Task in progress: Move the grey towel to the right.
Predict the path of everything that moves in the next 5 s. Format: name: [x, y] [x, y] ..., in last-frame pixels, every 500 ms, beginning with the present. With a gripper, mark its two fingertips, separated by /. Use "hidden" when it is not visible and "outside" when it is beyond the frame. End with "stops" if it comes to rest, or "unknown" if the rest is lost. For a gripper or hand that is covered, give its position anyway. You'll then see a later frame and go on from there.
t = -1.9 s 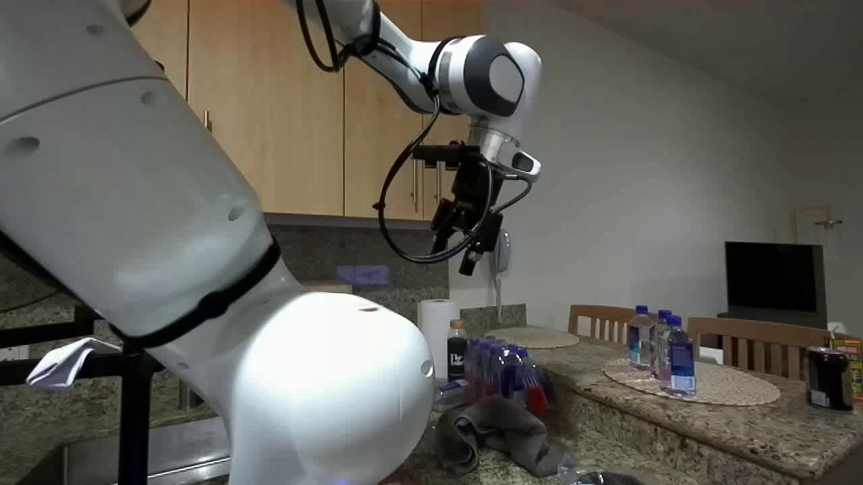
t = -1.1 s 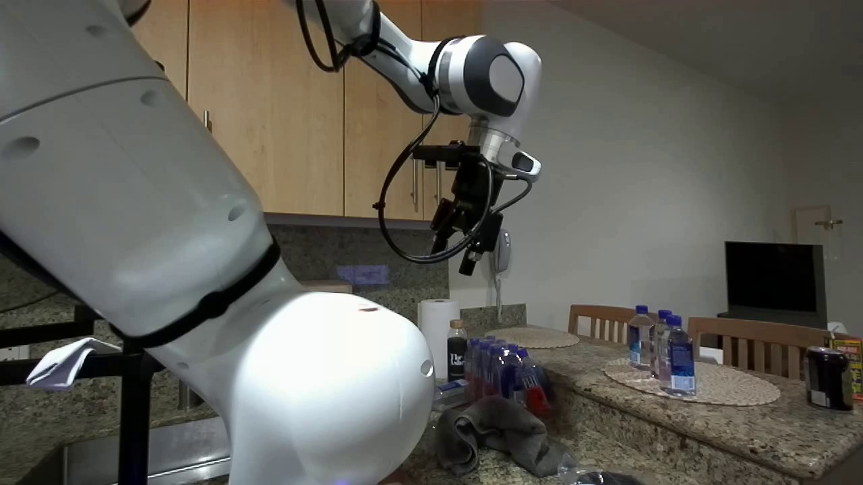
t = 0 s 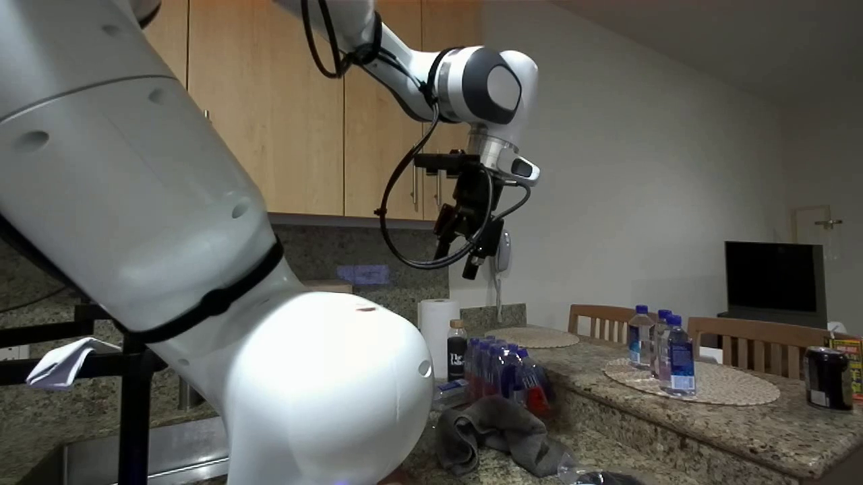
gripper: [467, 279]/[441, 265] [470, 297]/[444, 283] [464, 322]/[442, 309] [465, 322]/[443, 309] [479, 341]/[456, 326] [490, 362]/[464, 347] [499, 369]/[471, 356] [496, 370]/[468, 360] [496, 389]/[468, 382] [499, 421]/[473, 414] [481, 428]/[459, 414]

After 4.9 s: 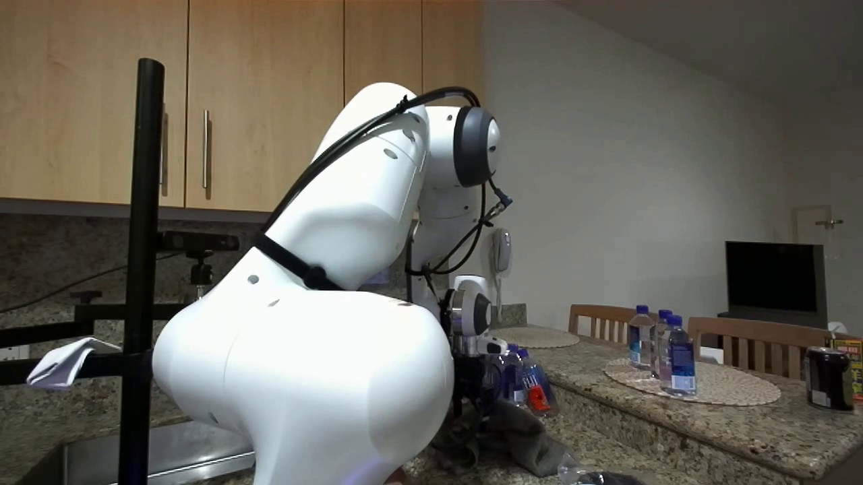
grey towel: [499, 435] [499, 435] [500, 437] [503, 437] [507, 428] [525, 413] [549, 414] [560, 419] [566, 408] [573, 428] [603, 453]
gripper: [481, 431]/[459, 417] [491, 426]/[470, 410] [497, 439]/[478, 425] [494, 432]/[487, 426] [497, 411]/[494, 409] [513, 385]/[510, 384] [537, 386]/[532, 385] [557, 397]/[552, 396] [561, 378]/[556, 376] [563, 388]/[557, 385] [587, 430]/[581, 426]

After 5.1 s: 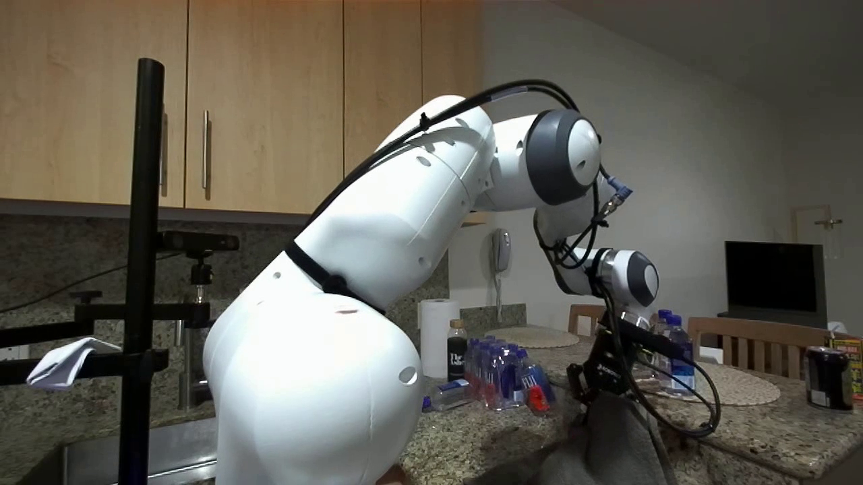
grey towel: [607, 457] [629, 460] [647, 467] [645, 472] [628, 477] stops
gripper: [591, 434]/[584, 430] [623, 434]/[616, 430] [666, 452]/[658, 448] [673, 461]/[660, 455] [703, 441]/[663, 428] [719, 427]/[665, 413] [726, 405]/[672, 394] [734, 367]/[681, 360] [739, 345]/[684, 339] [739, 343]/[683, 336] [710, 334]/[656, 325]

